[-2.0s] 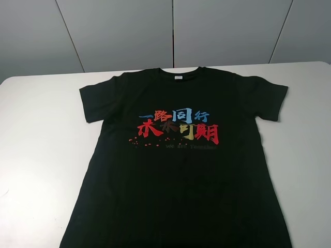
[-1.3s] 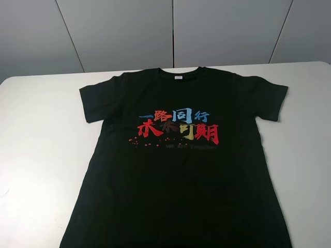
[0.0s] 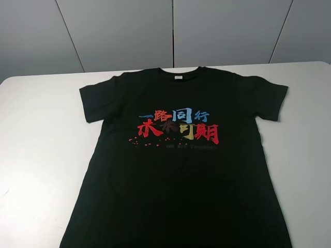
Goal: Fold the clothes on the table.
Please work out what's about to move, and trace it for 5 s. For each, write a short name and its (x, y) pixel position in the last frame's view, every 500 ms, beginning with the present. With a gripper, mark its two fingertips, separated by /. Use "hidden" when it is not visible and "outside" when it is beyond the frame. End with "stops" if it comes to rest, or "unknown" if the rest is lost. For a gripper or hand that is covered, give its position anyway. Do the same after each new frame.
black printed T-shirt: (179, 160) (179, 160) (179, 160) (179, 160) (179, 160) (178, 160) (177, 159) (176, 159) (176, 159) (176, 159) (180, 153)
left gripper: outside (32, 99)/(35, 94) (99, 120)/(104, 112) (101, 135)/(109, 120) (103, 143)/(112, 126) (107, 142)/(112, 130) (109, 137)/(111, 133) (111, 135)/(112, 133) (111, 135)/(112, 132) (111, 134)/(112, 132) (115, 124)/(116, 122)
right gripper: outside (293, 92)/(289, 84) (256, 103)/(252, 96) (247, 115)/(243, 108) (243, 119)/(239, 112) (242, 119)/(238, 112) (240, 123)/(236, 115) (238, 131)/(234, 122) (237, 136)/(234, 127) (236, 140)/(234, 133) (238, 128)/(236, 125)

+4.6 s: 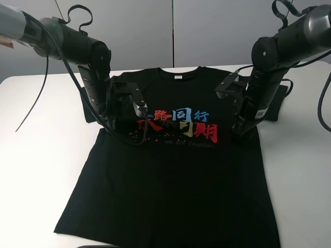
black printed T-shirt: (176, 159) (181, 150) (188, 134) (191, 55) (187, 70) (180, 101) (173, 135) (172, 131) (171, 127) (170, 124) (170, 124)
left gripper: (111, 134)/(112, 132) (116, 118)/(117, 116) (125, 91)/(126, 89) (118, 17)/(120, 15) (108, 30)/(110, 28) (94, 82)/(96, 80) (76, 153)/(78, 151) (84, 135)/(86, 132) (93, 117)/(95, 113) (97, 100)/(104, 96) (96, 106)/(106, 100)
right gripper: (236, 141)/(234, 134) (238, 124)/(236, 121) (240, 101)/(238, 99) (253, 25)/(251, 23) (261, 43)/(258, 40) (262, 93)/(259, 90) (259, 156)/(257, 153) (249, 140)/(246, 137) (238, 125)/(236, 122) (235, 112)/(227, 106) (251, 115)/(229, 109)

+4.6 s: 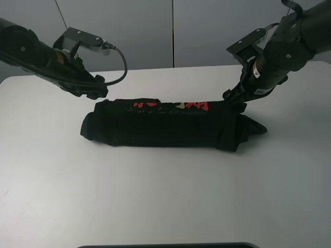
black printed T-shirt: (170, 124) (170, 124) (170, 124) (170, 124) (171, 124) (191, 122) (203, 121) (194, 123) (186, 124) (182, 125) (182, 125)
left gripper: (95, 99)/(105, 95) (96, 107)/(106, 101) (97, 116)/(107, 106) (99, 110)/(105, 105) (101, 107)/(104, 104) (102, 108)/(104, 105) (101, 109)/(104, 106) (101, 109)/(104, 106) (101, 109)/(104, 107) (109, 113)/(112, 110) (130, 118)/(134, 113)
right gripper: (238, 112)/(227, 105) (252, 116)/(230, 109) (267, 120)/(232, 114) (259, 130)/(236, 123) (248, 131)/(238, 126) (264, 118)/(261, 116) (267, 108)/(258, 107) (239, 102)/(219, 104) (211, 97)/(180, 101) (211, 104)/(189, 107) (235, 116)/(230, 115)

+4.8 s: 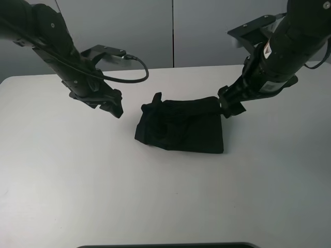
black printed T-shirt: (182, 125) (182, 125) (182, 125) (179, 124) (171, 122) stops
left gripper: (118, 118)/(122, 115) (154, 119)/(160, 111) (178, 124)/(185, 112) (164, 133)/(167, 127) (142, 122)/(148, 117) (144, 88)/(150, 83) (97, 76)/(102, 71) outside outside outside outside
right gripper: (229, 116)/(224, 115) (246, 115)/(241, 113) (260, 115)/(254, 112) (259, 115)/(253, 112) (259, 114)/(253, 111) (262, 85)/(257, 80) (298, 97)/(293, 88) outside outside outside outside

